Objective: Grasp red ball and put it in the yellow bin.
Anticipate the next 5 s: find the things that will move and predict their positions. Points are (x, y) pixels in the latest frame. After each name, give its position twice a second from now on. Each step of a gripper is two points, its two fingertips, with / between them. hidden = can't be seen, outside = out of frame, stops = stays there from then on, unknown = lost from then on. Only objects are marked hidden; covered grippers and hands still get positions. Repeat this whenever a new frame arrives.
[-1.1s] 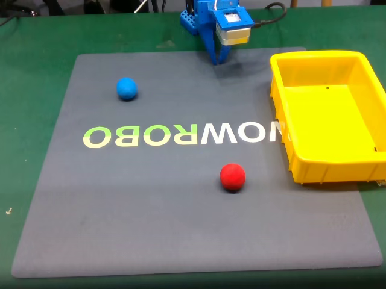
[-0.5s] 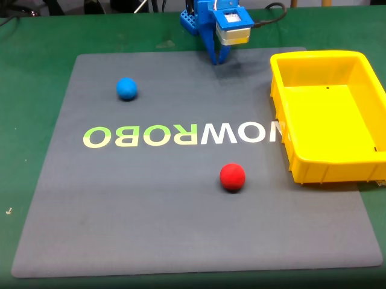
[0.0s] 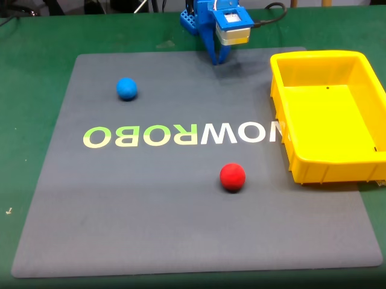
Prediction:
red ball: (232, 176) (232, 176) (232, 176) (232, 176) (232, 176) (232, 176) (230, 176) (231, 169) (253, 114) (312, 55) (326, 74)
blue robot gripper: (215, 64)/(220, 63) (210, 66)/(230, 66) (205, 88)/(243, 84) (201, 114)/(254, 107) (205, 159)/(258, 148) (210, 184)/(262, 173) (214, 190)/(252, 183) (221, 185)/(242, 183) (242, 130)/(267, 128) (305, 72)/(327, 68) (326, 56)/(357, 43)

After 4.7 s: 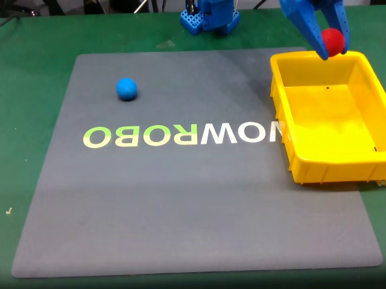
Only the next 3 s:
red ball: (330, 42) (321, 102) (339, 105) (353, 106) stops
blue robot gripper: (326, 59)/(344, 54) (327, 54)/(368, 34) (267, 59)/(289, 49) (217, 66)/(222, 64) (210, 66)/(215, 65) stops

